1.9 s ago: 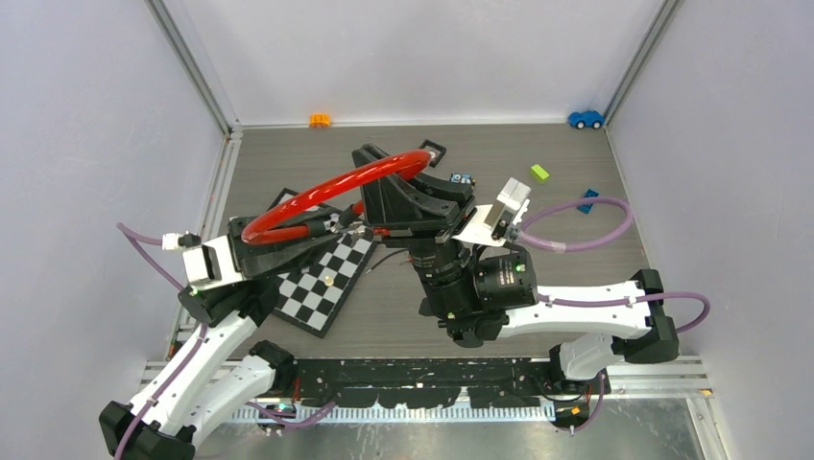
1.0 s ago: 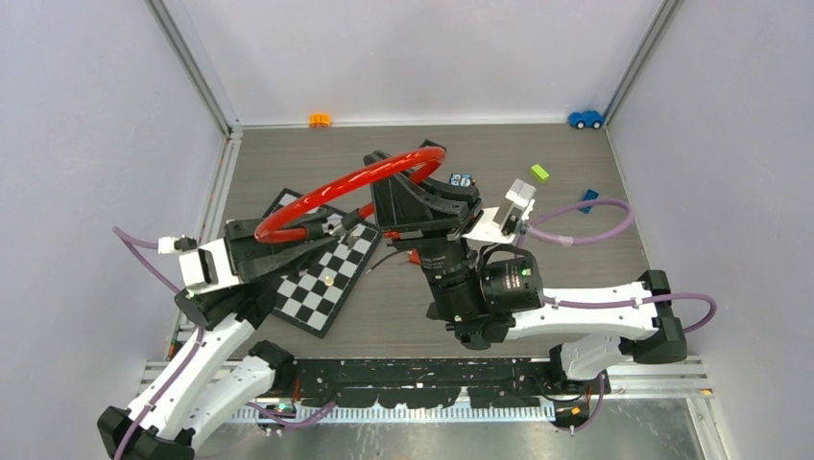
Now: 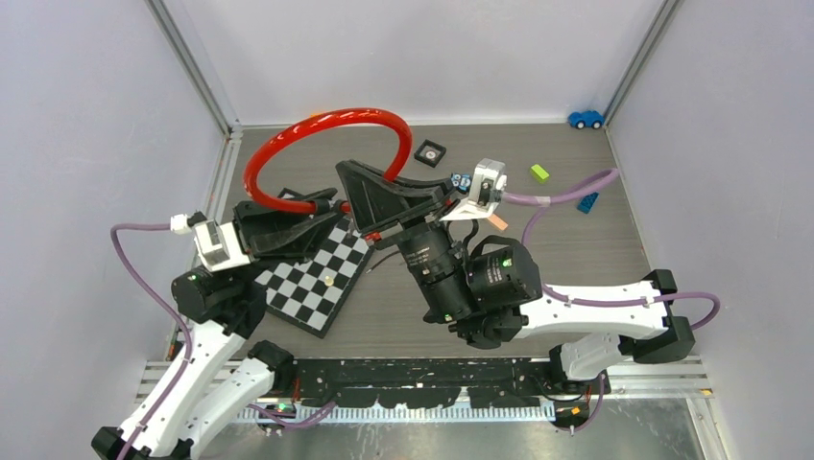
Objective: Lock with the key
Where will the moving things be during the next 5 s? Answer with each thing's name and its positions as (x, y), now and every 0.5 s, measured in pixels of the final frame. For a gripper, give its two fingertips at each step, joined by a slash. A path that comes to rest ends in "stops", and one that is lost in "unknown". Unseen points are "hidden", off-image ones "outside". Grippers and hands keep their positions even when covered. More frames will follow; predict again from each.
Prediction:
red cable lock: (328, 163) (346, 152) (347, 148) (350, 155) (354, 156) (353, 148) (355, 149) (362, 147) (362, 133) (392, 114) (399, 128)
small metal keys: (350, 222) (354, 215) (357, 217) (364, 229) (364, 235) (356, 236) (345, 241) (340, 241) (336, 236) (339, 218) (336, 213)
robot's left gripper: (339, 190)/(345, 204) (338, 186)/(345, 199) (342, 181)/(348, 193) (350, 197)/(355, 210) (356, 206)/(361, 219) (349, 205)/(353, 219) (346, 207)/(351, 222) (342, 206)/(346, 221) (337, 189)/(340, 200) (350, 165)/(350, 172) (346, 161)/(346, 167)
robot's right gripper: (328, 174)/(334, 172) (348, 173)/(354, 173) (361, 167)/(369, 167) (374, 162)/(382, 161) (379, 171)/(386, 170) (357, 166)/(362, 165) (354, 168)/(360, 167) (353, 172)/(358, 171) (361, 174)/(366, 173) (374, 172)/(379, 171) (366, 200)/(376, 195)

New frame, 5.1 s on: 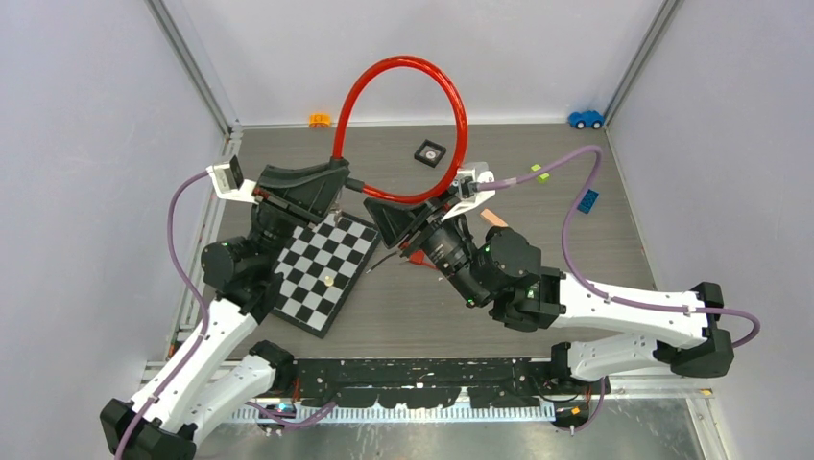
red cable lock: (399, 130) (412, 141) (406, 131) (403, 137) (412, 154) (417, 160) (424, 161) (431, 162) stops
small metal keys: (336, 212) (336, 216) (332, 210) (328, 218) (337, 225) (342, 228) (355, 228) (367, 228) stops
robot's left gripper: (346, 161)/(346, 166) (346, 161)/(347, 166) (340, 156)/(340, 160) (334, 161)/(334, 167) (348, 170)/(349, 176) (356, 176)/(359, 182) (362, 173)/(369, 185) (355, 161)/(373, 185) (375, 177)/(388, 194) (380, 174)/(391, 187) (387, 178)/(394, 187)
robot's right gripper: (366, 201)/(377, 196) (365, 228)/(382, 216) (364, 231)/(377, 220) (361, 192)/(377, 184) (362, 125)/(389, 128) (362, 134)/(368, 135) (365, 137)/(371, 138) (374, 150)/(380, 151) (374, 153)/(381, 154) stops

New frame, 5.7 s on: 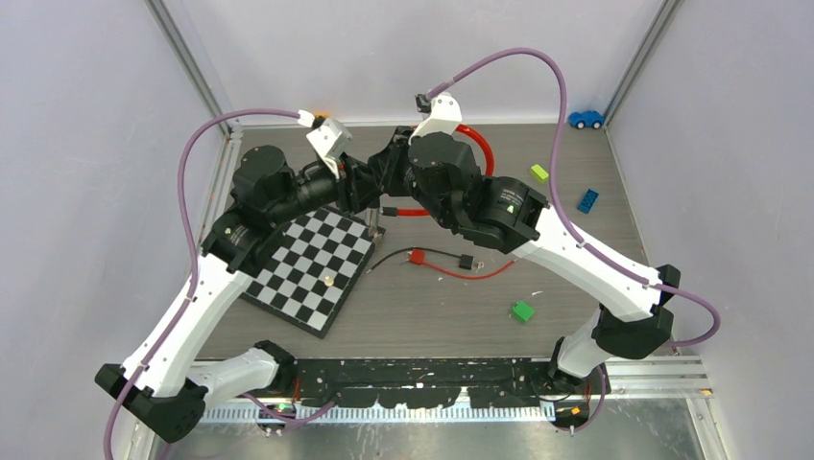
red cable lock: (432, 169) (430, 169) (425, 168) (417, 153) (389, 121) (340, 107) (311, 110) (308, 111) (308, 112) (312, 113) (316, 105)
small metal keys: (374, 230) (372, 230) (371, 231) (369, 217) (363, 200) (350, 192) stops
robot's left gripper: (386, 174)/(393, 183) (388, 176)/(394, 184) (388, 182)/(391, 185) (380, 165)/(384, 168) (352, 134)/(356, 138) (308, 111)/(311, 115) (301, 113)/(304, 118) (302, 114)/(304, 119) (303, 114)/(305, 119) (306, 116)/(308, 120) (310, 114)/(312, 118)
robot's right gripper: (372, 161)/(379, 161) (370, 162)/(377, 162) (369, 167)/(390, 167) (401, 174)/(426, 173) (394, 227)/(407, 215) (379, 229)/(384, 201) (374, 201)/(380, 176) (352, 198)/(358, 177) (348, 191)/(351, 177) (344, 192)/(346, 181) (344, 185)/(344, 185)

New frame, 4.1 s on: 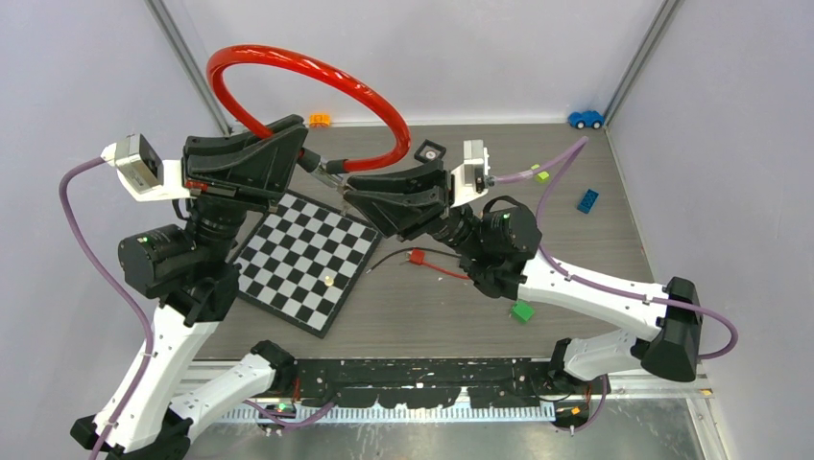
red cable lock: (308, 112) (314, 113) (317, 102) (289, 115) (292, 128) (308, 121) (308, 140) (306, 159) (295, 179) (289, 192) (292, 196)
robot's left gripper: (303, 115)/(305, 119) (308, 116)/(310, 121) (309, 111)/(311, 114) (304, 105)/(307, 106) (307, 107)/(310, 108) (316, 111)/(318, 113) (323, 112)/(324, 117) (329, 120)/(330, 126) (336, 123)/(336, 130) (335, 127)/(335, 134) (336, 130)/(336, 138)
robot's right gripper: (346, 192)/(349, 179) (344, 190)/(345, 183) (345, 180)/(345, 180) (337, 173)/(337, 173) (340, 170)/(340, 170) (350, 172)/(350, 172) (355, 176)/(355, 176) (358, 185)/(358, 185) (358, 190)/(358, 190) stops

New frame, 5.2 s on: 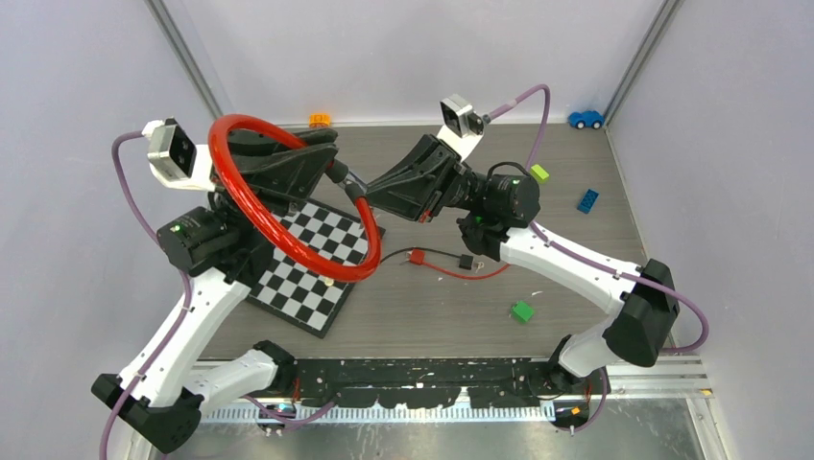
red cable lock: (294, 197) (309, 189) (329, 177) (350, 152) (364, 132) (367, 131) (368, 129) (371, 122) (359, 115) (361, 112) (377, 116)
robot's left gripper: (338, 131)/(338, 139) (342, 130)/(342, 138) (347, 132)/(348, 139) (351, 124)/(353, 129) (349, 124)/(351, 127) (347, 125)/(350, 129) (348, 125)/(350, 129) (349, 126)/(351, 130) (346, 118)/(349, 122) (340, 112)/(343, 114) (346, 123)/(348, 126)
robot's right gripper: (360, 196)/(358, 193) (368, 203)/(361, 190) (399, 208)/(397, 176) (390, 200)/(400, 170) (373, 199)/(388, 165) (378, 196)/(393, 164) (385, 188)/(393, 171) (390, 180)/(390, 178) (377, 169)/(380, 164) (375, 157)/(379, 152) (367, 187)/(387, 159)

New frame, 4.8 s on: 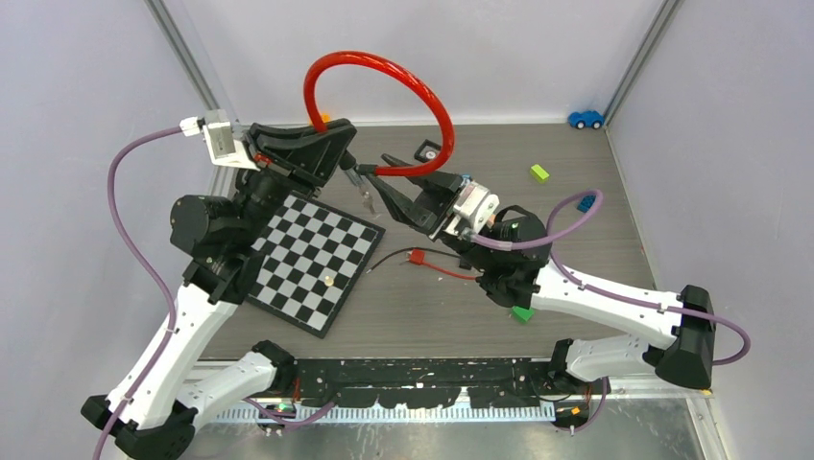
robot's right gripper: (369, 172)/(383, 154) (378, 194)/(399, 164) (372, 199)/(389, 174) (354, 209)/(369, 185) (350, 204)/(363, 187) (355, 196)/(359, 191) (353, 198)/(361, 189) (372, 202)/(389, 181) (394, 174)/(414, 154) (407, 150)/(422, 136) (403, 147)/(403, 146)

